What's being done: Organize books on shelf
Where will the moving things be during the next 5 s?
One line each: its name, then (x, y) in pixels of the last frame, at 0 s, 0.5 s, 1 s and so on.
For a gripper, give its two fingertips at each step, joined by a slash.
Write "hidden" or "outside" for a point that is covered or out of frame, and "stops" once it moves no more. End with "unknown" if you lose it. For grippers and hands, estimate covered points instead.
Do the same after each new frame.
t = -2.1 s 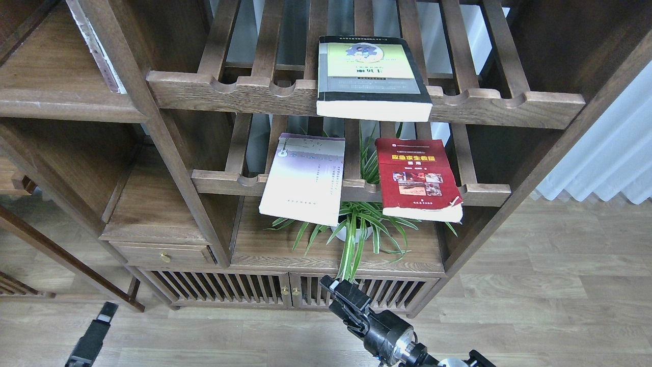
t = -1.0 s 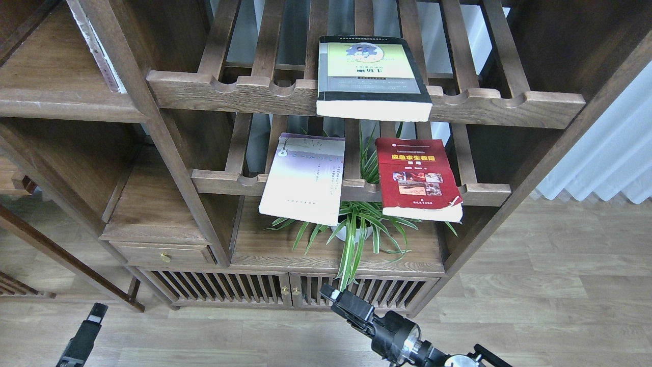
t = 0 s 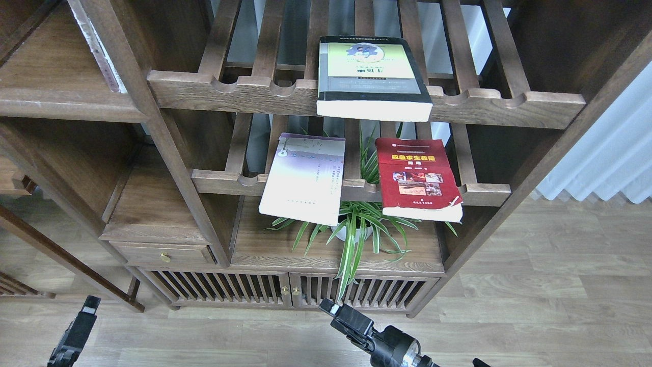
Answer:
red book: (418, 178) (418, 178) (418, 178) (418, 178) (418, 178) (417, 181) (396, 202) (352, 244) (349, 267) (312, 278) (293, 294)
white and lavender book: (304, 178) (304, 178) (304, 178) (304, 178) (304, 178) (304, 178) (294, 178) (271, 178) stops
robot's left gripper: (71, 295)/(120, 312) (62, 294)/(113, 307) (48, 306)/(100, 318) (48, 305)/(99, 317) (45, 305)/(97, 316) (44, 305)/(97, 316) (58, 312)/(109, 323) (97, 313)/(141, 330) (117, 311)/(160, 330) (147, 307)/(187, 327) (179, 289)/(219, 310)
robot's right gripper: (340, 292)/(316, 330) (364, 247)/(328, 270) (385, 218)/(344, 232) (421, 205)/(383, 209) (425, 201)/(398, 202) (420, 192)/(418, 192) (384, 230)/(382, 230) (351, 273)/(349, 274) (361, 287)/(359, 288) (320, 296)/(319, 296) (300, 313)/(299, 314)

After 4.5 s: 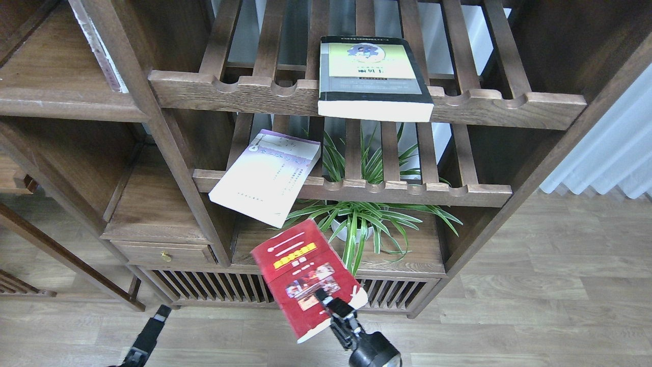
red book: (308, 279) (292, 294) (277, 309) (271, 315) (274, 321) (205, 277) (91, 206) (31, 168) hidden (14, 199) (12, 164)
robot's left gripper: (150, 306)/(189, 326) (180, 288)/(220, 310) (210, 294)/(248, 318) (244, 300)/(269, 318) (262, 306)/(264, 307) (245, 301)/(247, 303) (142, 269)/(145, 271) outside/(0, 138) outside outside outside
robot's right gripper: (318, 297)/(317, 297) (299, 314)/(298, 315) (293, 328)/(292, 329) (287, 333)/(286, 334) (288, 338)/(287, 339) (305, 321)/(275, 360) (307, 323)/(276, 361) (308, 331)/outside (316, 323)/(284, 360) stops

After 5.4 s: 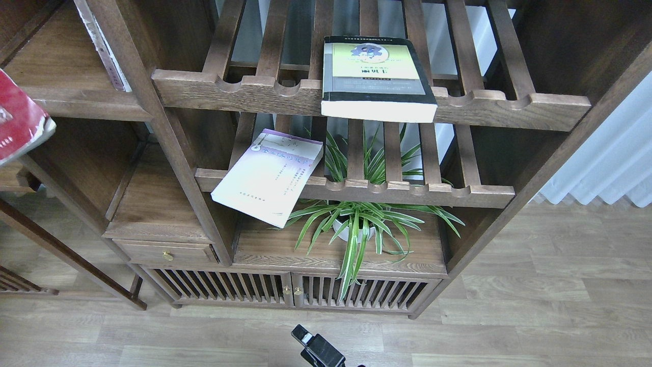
red book: (12, 120) (12, 67) (11, 14) (30, 8) (56, 19) (64, 31) (64, 38) stops
robot's left gripper: outside outside outside outside outside outside outside outside outside/(25, 175) (4, 226)/(63, 244) (6, 268)/(61, 282)
robot's right gripper: (315, 323)/(284, 360) (315, 324)/(284, 360) (315, 323)/(284, 360) (314, 322)/(283, 358) (316, 319)/(285, 355) (316, 318)/(285, 354) (320, 317)/(288, 352) (323, 316)/(291, 350) (335, 299)/(303, 329) (340, 253)/(306, 281) (336, 207)/(302, 235)

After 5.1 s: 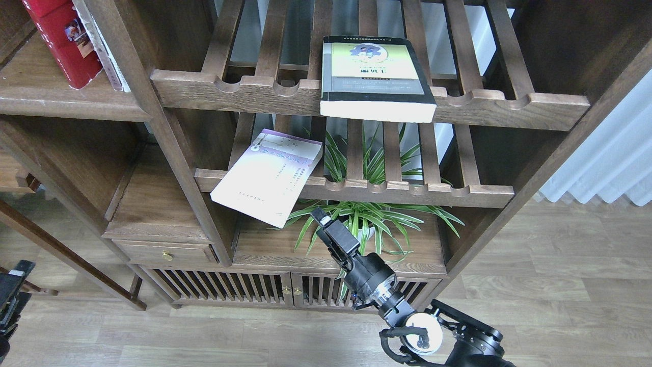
white and lavender book: (266, 177) (266, 177) (266, 177) (266, 177) (266, 177) (266, 177) (266, 177) (266, 177) (265, 174) (243, 188) (200, 264)
robot's left gripper: (6, 268)/(61, 282) (6, 267)/(61, 282) (3, 269)/(59, 282) (20, 260)/(73, 275) (16, 261)/(70, 275) (4, 261)/(61, 274) outside/(57, 272) outside/(54, 267) outside/(54, 265) (23, 244)/(76, 257) (135, 241)/(173, 264)
robot's right gripper: (334, 207)/(300, 235) (323, 199)/(290, 230) (319, 197)/(286, 228) (320, 205)/(284, 235) (317, 209)/(281, 239) (306, 197)/(272, 230) (304, 186)/(276, 215) (289, 195)/(267, 221) (269, 206)/(268, 207) (243, 218)/(242, 220) (224, 304)/(223, 306)

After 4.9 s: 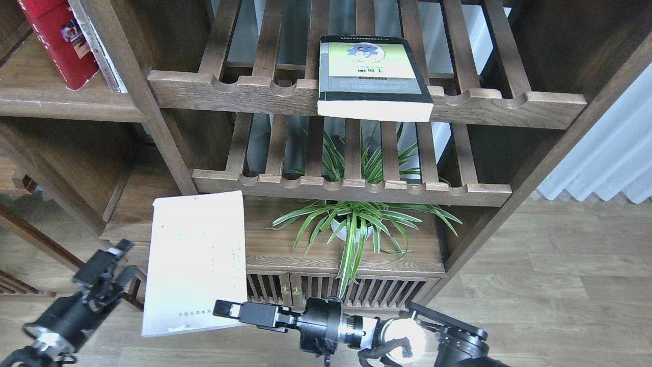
white and lavender book: (196, 263) (221, 269) (213, 284) (209, 291) (191, 268) (87, 208) (9, 130) (3, 62) (6, 5) (16, 9) (35, 27)
robot's left gripper: (121, 243)/(160, 264) (157, 235)/(193, 260) (210, 256)/(213, 258) (202, 270)/(203, 271) (176, 246)/(177, 247) (35, 161)/(36, 162) outside outside outside outside outside
robot's right gripper: (218, 302)/(218, 305) (240, 309)/(240, 311) (234, 320)/(234, 322) (238, 311)/(237, 313) (249, 281)/(237, 335) (254, 292)/(242, 346) (255, 292)/(243, 346) (258, 287)/(244, 340) (265, 274)/(248, 326) (291, 239)/(264, 283) (348, 162)/(306, 190)

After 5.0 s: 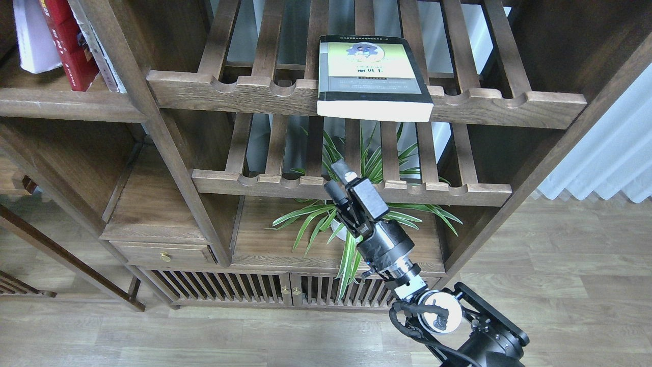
white and lavender book: (37, 29) (34, 44) stops
thick green and black book: (373, 77) (373, 77) (373, 77) (373, 77) (373, 77) (373, 77) (373, 77) (373, 77) (373, 77) (378, 70) (351, 86)
robot's left gripper: outside outside outside outside/(16, 148) outside/(20, 171) outside/(16, 171) outside/(14, 171) outside/(10, 171) outside/(4, 169) outside/(3, 169) (7, 180)/(58, 200)
robot's right gripper: (350, 160)/(308, 187) (358, 162)/(315, 186) (362, 158)/(318, 182) (394, 133)/(343, 154) (379, 137)/(329, 164) (374, 112)/(321, 143) (373, 98)/(319, 130) (363, 92)/(313, 123) (368, 72)/(324, 98) (362, 85)/(360, 86) (325, 161)/(323, 162)

